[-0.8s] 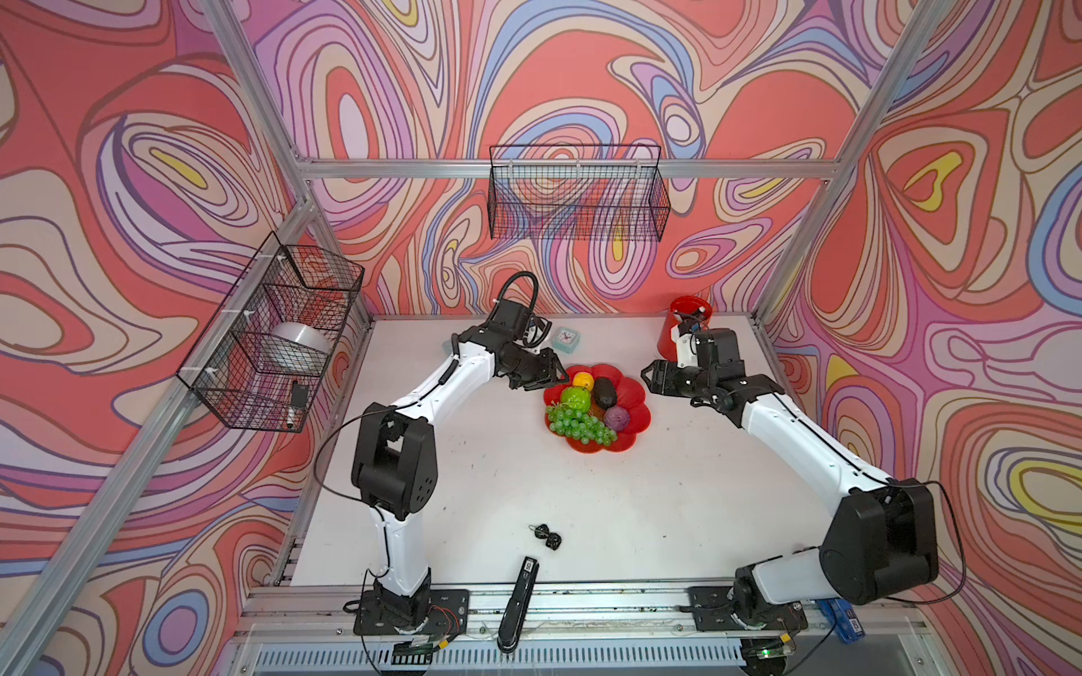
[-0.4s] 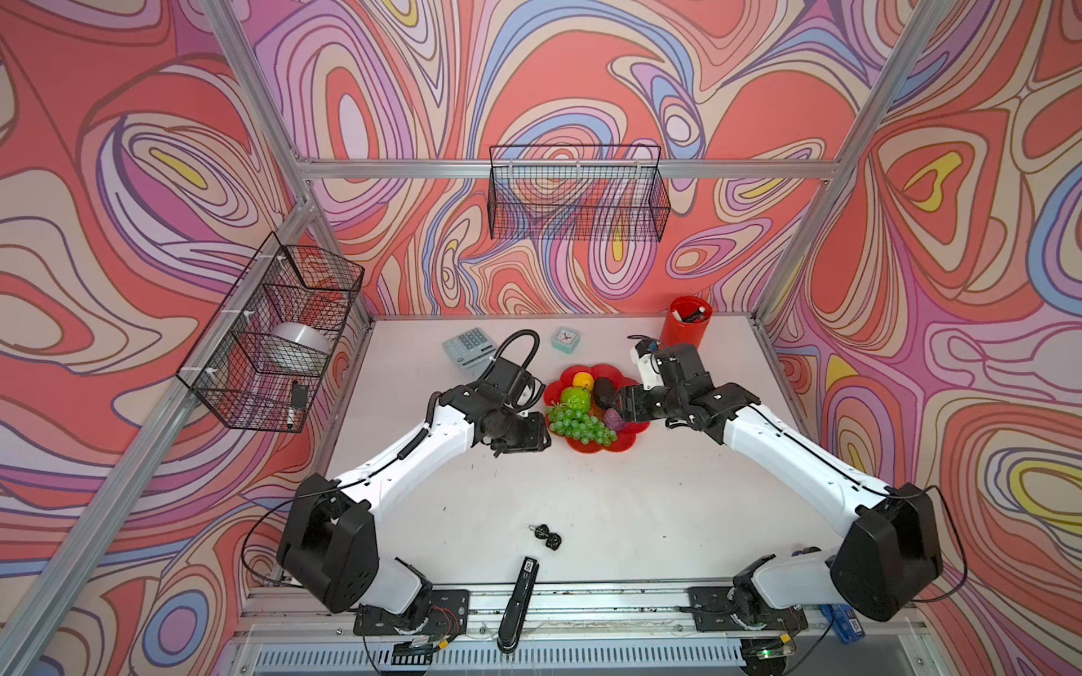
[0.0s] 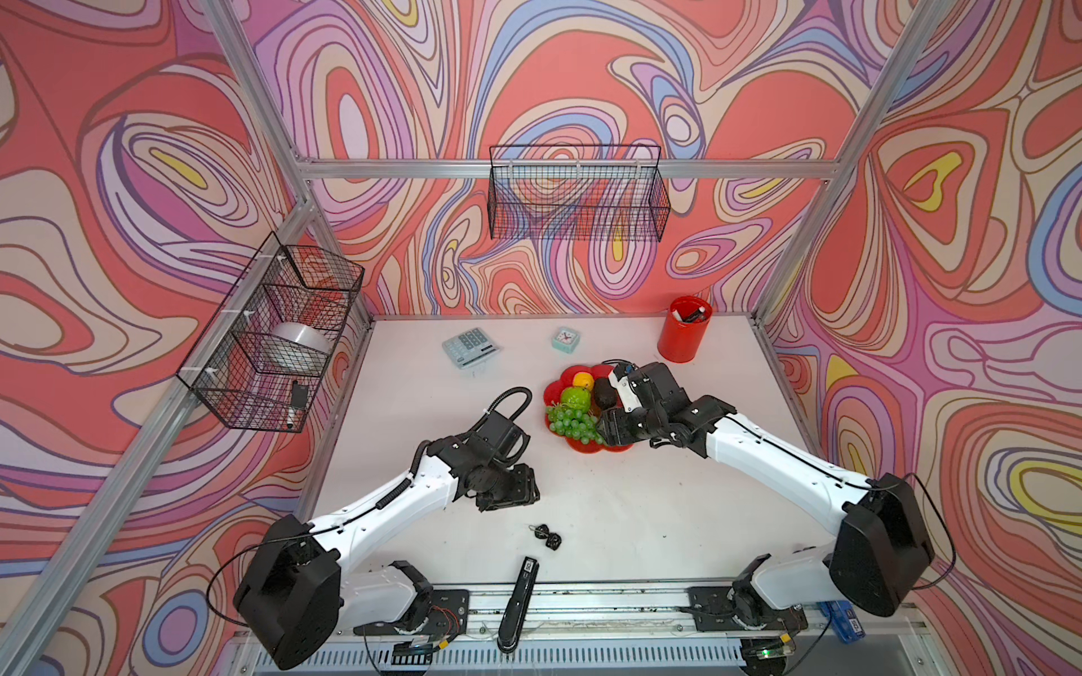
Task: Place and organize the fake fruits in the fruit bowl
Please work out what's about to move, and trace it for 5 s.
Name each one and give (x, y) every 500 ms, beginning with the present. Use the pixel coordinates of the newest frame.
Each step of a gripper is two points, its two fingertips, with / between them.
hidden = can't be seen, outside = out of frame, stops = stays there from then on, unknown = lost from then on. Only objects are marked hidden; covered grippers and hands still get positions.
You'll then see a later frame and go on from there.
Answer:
dark cherry pair: (548, 536) (548, 536) (546, 538) (545, 540) (569, 491) (595, 423) (605, 400) (604, 407) stops
robot's left gripper: (515, 501)/(539, 497) (527, 532)/(548, 525) (537, 531)/(548, 526) (541, 530)/(541, 530) (565, 483)/(565, 483) (598, 408)/(599, 408) (606, 387)/(607, 387) (601, 396)/(602, 396) (598, 397)/(606, 396) (557, 379)/(593, 377) (441, 411)/(480, 404)
robot's right gripper: (596, 427)/(621, 422) (586, 424)/(610, 419) (585, 424)/(609, 419) (585, 425)/(608, 420) (612, 409)/(637, 408) (634, 389)/(659, 391) (637, 401)/(662, 402) (638, 400)/(662, 401) (637, 401)/(662, 402) (649, 391)/(684, 392) (678, 369)/(722, 365)

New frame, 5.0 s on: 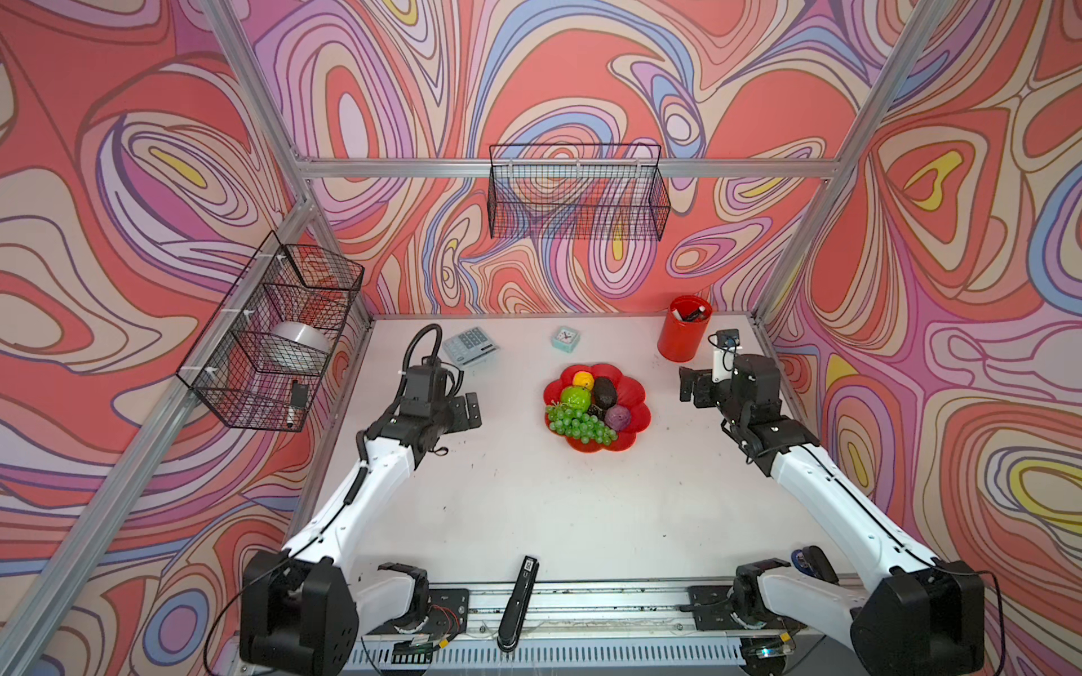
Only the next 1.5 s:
robot's left gripper: (435, 413)/(476, 406) (416, 421)/(457, 419) (413, 414)/(453, 411) (414, 412)/(454, 410)
robot's right gripper: (681, 370)/(726, 366) (692, 393)/(730, 398) (684, 394)/(720, 396) (683, 392)/(720, 395)

